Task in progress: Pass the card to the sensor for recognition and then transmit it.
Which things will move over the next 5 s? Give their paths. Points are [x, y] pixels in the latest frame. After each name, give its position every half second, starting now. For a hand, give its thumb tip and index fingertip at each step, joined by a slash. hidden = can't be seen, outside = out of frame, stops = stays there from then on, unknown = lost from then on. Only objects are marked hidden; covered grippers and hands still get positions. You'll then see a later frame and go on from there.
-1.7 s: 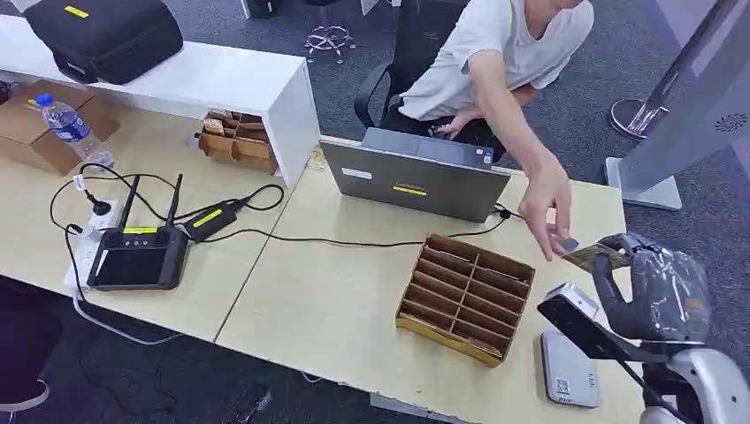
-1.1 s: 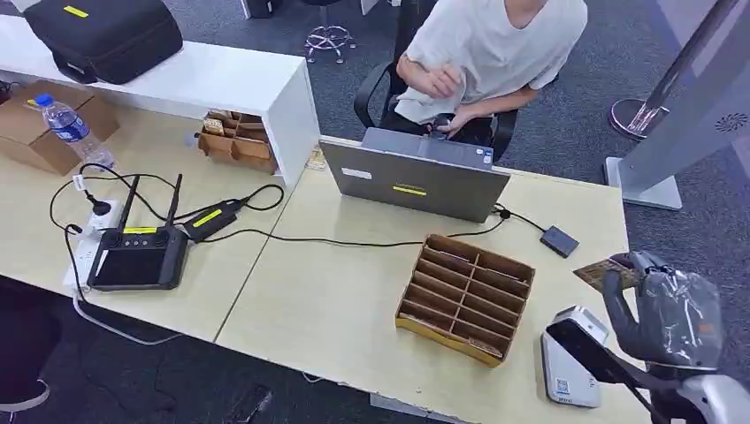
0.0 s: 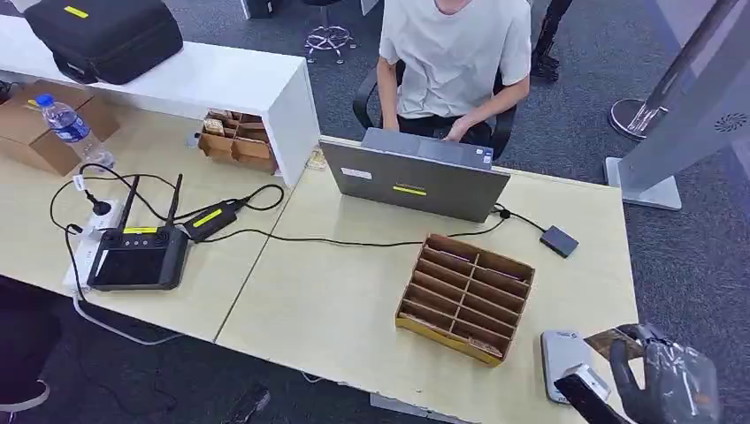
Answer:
gold-brown printed card: [616, 343] [602, 357] [587, 371] [598, 334] [624, 243] [585, 173] [487, 130] [344, 141] [318, 156] stops
five-fingered robot hand: [618, 343]/[619, 328] [603, 355]/[604, 340] [588, 368]/[589, 352] [602, 331]/[604, 315] [628, 242]/[631, 225] [617, 191]/[624, 157] [602, 192]/[619, 119] [574, 227]/[604, 139] [558, 292]/[597, 213] [547, 357]/[585, 286] [526, 385]/[557, 311]
human hand on the left: [397, 132]/[393, 139] [397, 132]/[393, 139] [397, 132]/[393, 139] [398, 132]/[392, 139] [439, 131]/[438, 141] [485, 123]/[495, 140] [457, 107]/[460, 125] [350, 130]/[341, 141] [344, 140]/[331, 152] [402, 131]/[395, 138] [400, 125]/[394, 132]

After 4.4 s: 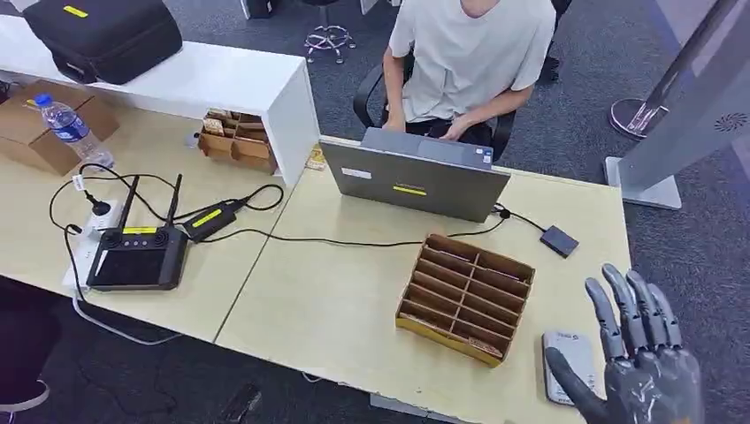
five-fingered robot hand: [551, 351]/[591, 281] [530, 379]/[563, 306] [509, 401]/[535, 325] [485, 412]/[507, 336] [486, 403]/[504, 330] [488, 394]/[500, 323] [489, 384]/[497, 316] [481, 385]/[487, 316] [481, 385]/[489, 316] [485, 385]/[493, 316] [489, 384]/[499, 315]
human hand on the left: [402, 132]/[395, 139] [400, 127]/[394, 134] [403, 125]/[398, 132] [411, 130]/[408, 138] [414, 130]/[411, 139] stops
human hand on the right: [442, 136]/[449, 143] [448, 135]/[459, 144] [453, 136]/[463, 146] [454, 138]/[458, 146] [457, 140]/[462, 148] stops

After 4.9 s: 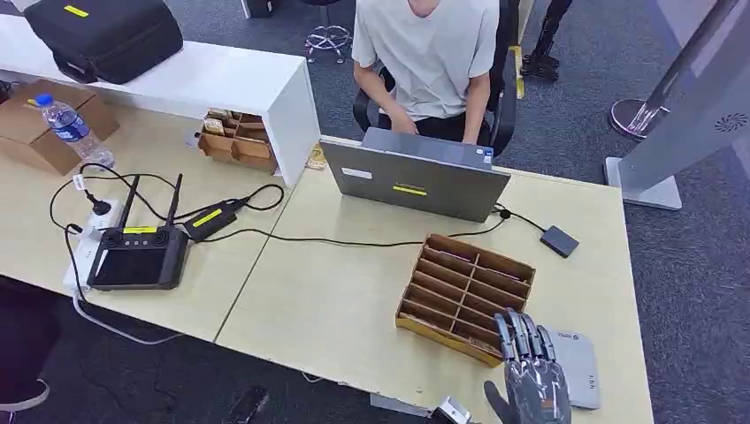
gold-brown printed card: [484, 349] [484, 349] [484, 349] [485, 348] [488, 350] [495, 337] [504, 315] [521, 264] [537, 212] [548, 169] [433, 134]
five-fingered robot hand: [489, 384]/[498, 315] [491, 383]/[502, 314] [491, 382]/[503, 314] [500, 361]/[499, 347] [503, 358]/[502, 346] [509, 335]/[507, 323] [517, 306]/[516, 295] [533, 256]/[534, 240] [549, 206]/[552, 185] [561, 164]/[567, 139] [554, 183]/[568, 115]
human hand on the right: [462, 143]/[466, 150] [462, 143]/[466, 150] [462, 143]/[466, 150] [462, 143]/[466, 150] [462, 143]/[466, 150] [462, 143]/[466, 150] [467, 144]/[470, 151] [496, 147]/[488, 158] [525, 150]/[507, 165] [547, 152]/[519, 169] [444, 127]/[437, 136]

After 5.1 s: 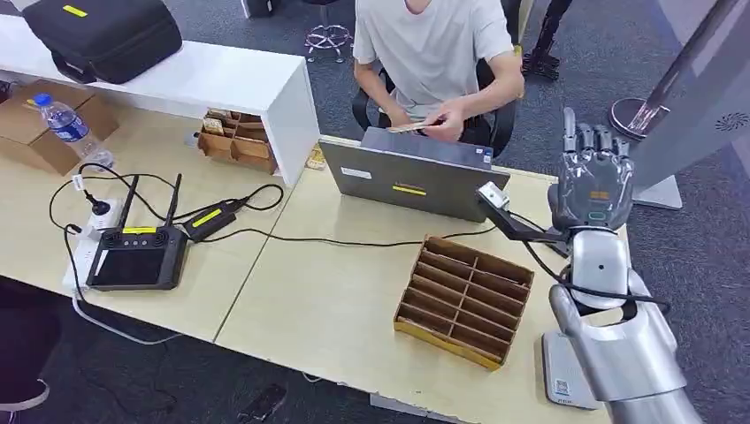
gold-brown printed card: [410, 126] [327, 149] [319, 153] stops
five-fingered robot hand: [553, 187]/[568, 110] [620, 178]/[630, 132] outside outside outside outside outside outside outside outside outside
human hand on the right: [423, 122]/[421, 130] [343, 136]/[336, 139] [334, 139]/[321, 142] [328, 145]/[316, 150] [322, 150]/[310, 157] [335, 131]/[324, 137] [363, 106]/[354, 110] [403, 121]/[401, 127] [443, 136]/[449, 144] [450, 139]/[456, 148] [451, 139]/[457, 148]

